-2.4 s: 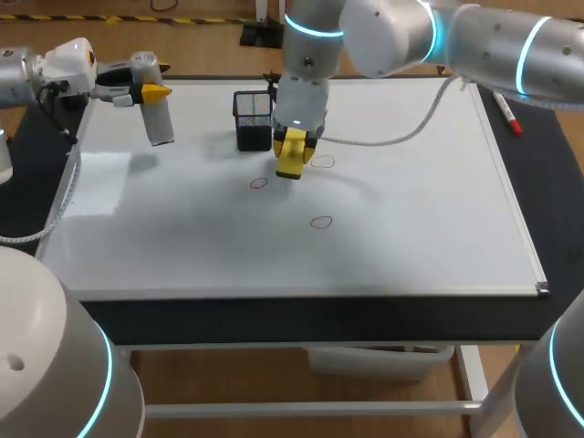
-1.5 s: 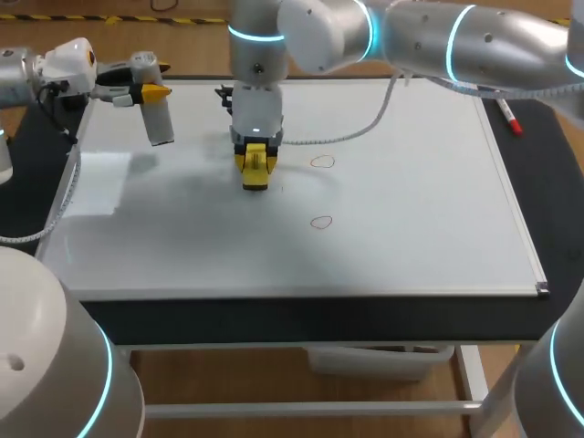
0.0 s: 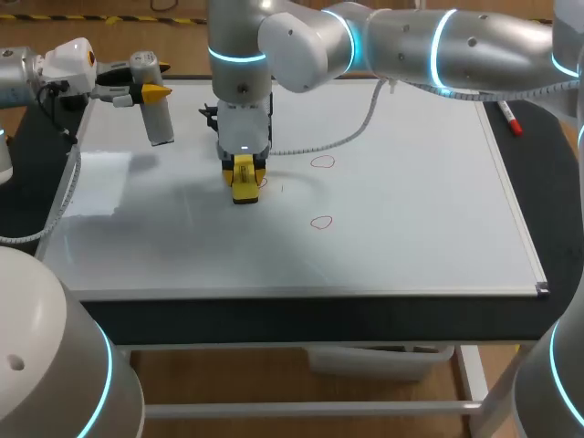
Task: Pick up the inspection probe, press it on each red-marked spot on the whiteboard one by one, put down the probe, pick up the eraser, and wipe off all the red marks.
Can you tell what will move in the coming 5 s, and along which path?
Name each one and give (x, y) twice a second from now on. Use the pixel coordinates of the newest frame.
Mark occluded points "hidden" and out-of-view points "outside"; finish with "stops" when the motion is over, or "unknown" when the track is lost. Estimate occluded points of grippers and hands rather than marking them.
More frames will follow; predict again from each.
yellow whiteboard eraser: (245, 178) (253, 177) (267, 175) (276, 172) (308, 151) (361, 144) (413, 136) (437, 134) (444, 134) (449, 135) (449, 135)
gray cylindrical inspection probe: (152, 99) (152, 99) (152, 99) (152, 99) (152, 99) (152, 99) (152, 99) (152, 99) (152, 99) (159, 102) (192, 113)
robot's left gripper: (162, 77) (162, 77) (162, 77) (162, 77) (162, 77) (162, 77) (162, 77) (162, 77) (162, 77) (165, 79) (197, 88)
robot's right gripper: (246, 180) (254, 180) (269, 178) (278, 173) (311, 153) (364, 139) (419, 132) (446, 134) stops

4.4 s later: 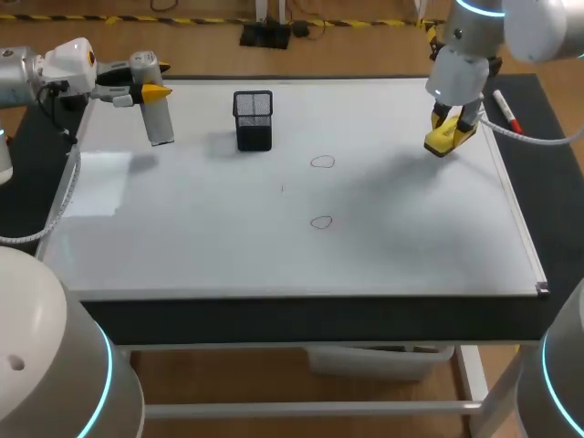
gray cylindrical inspection probe: (152, 99) (185, 111) (218, 122) (254, 127) (288, 130) (310, 123) (320, 119) (323, 120) (324, 121) (324, 122) (319, 120)
robot's left gripper: (162, 77) (189, 86) (230, 100) (270, 106) (301, 109) (324, 102) (333, 98) (337, 100) (338, 102) (338, 103) (338, 97)

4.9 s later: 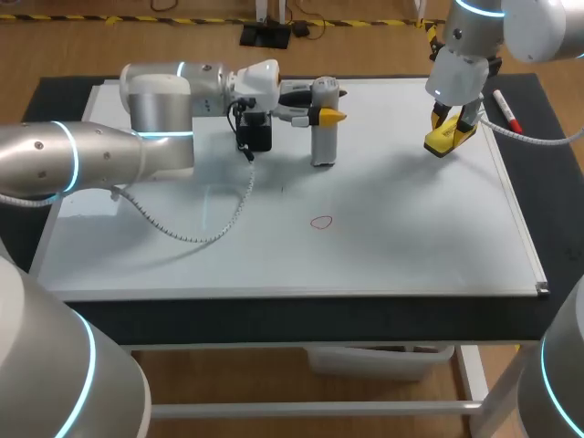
yellow whiteboard eraser: (449, 135) (449, 135) (449, 135) (449, 135) (449, 135) (447, 135) (413, 131) (361, 132) (324, 140) (301, 150) (293, 155)
gray cylindrical inspection probe: (324, 121) (297, 113) (267, 108) (222, 113) (197, 115) (189, 116) stops
robot's left gripper: (339, 102) (323, 84) (279, 86) (230, 91) (206, 92) (198, 93) stops
robot's right gripper: (448, 134) (448, 134) (448, 134) (448, 134) (448, 134) (448, 134) (417, 131) (362, 133) (325, 143) (303, 153) (294, 157)

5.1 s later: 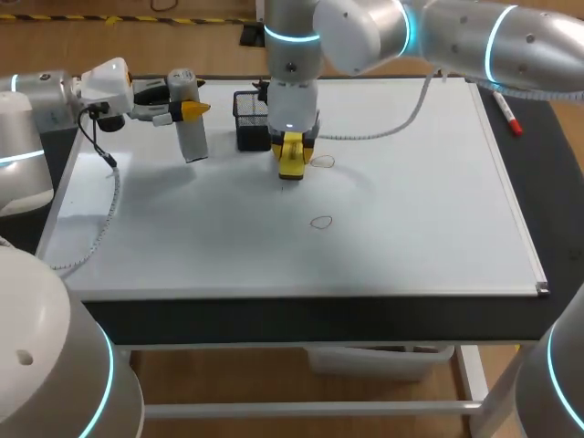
yellow whiteboard eraser: (292, 155) (301, 156) (310, 157) (322, 159) (336, 160) (347, 158) (365, 151) (390, 141) (422, 127) (433, 128) (434, 127)
robot's right gripper: (294, 157) (301, 160) (310, 161) (325, 161) (338, 162) (351, 162) (364, 151) (392, 141) (424, 128) (434, 129) (435, 128)

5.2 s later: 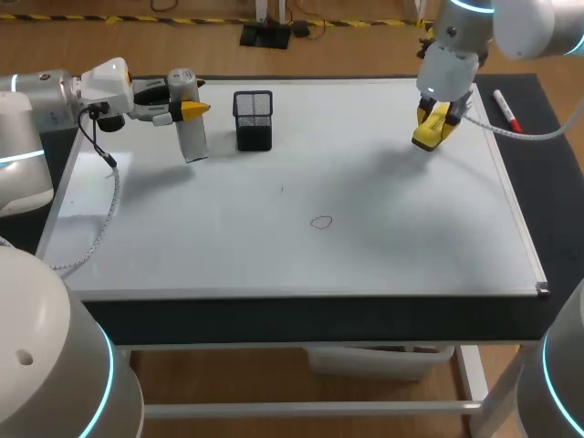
gray cylindrical inspection probe: (188, 116) (199, 123) (231, 145) (263, 159) (294, 171) (321, 181) (324, 182) (325, 182) (318, 176) (293, 165) (253, 154)
robot's left gripper: (198, 93) (207, 100) (244, 123) (288, 147) (320, 159) (338, 164) (341, 165) (342, 165) (338, 160) (311, 145) (269, 133)

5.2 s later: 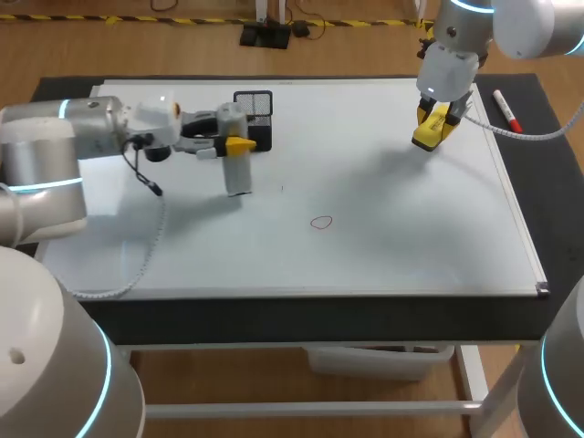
yellow whiteboard eraser: (434, 127) (434, 127) (434, 127) (434, 127) (433, 129) (412, 137) (375, 159) (340, 180) (311, 197) (305, 212) (306, 216)
gray cylindrical inspection probe: (235, 150) (201, 143) (186, 141) stops
robot's left gripper: (249, 128) (212, 120) (196, 117) stops
robot's right gripper: (435, 128) (435, 128) (435, 128) (435, 128) (434, 129) (413, 138) (378, 157) (341, 181) (314, 197) (307, 211) (309, 217)

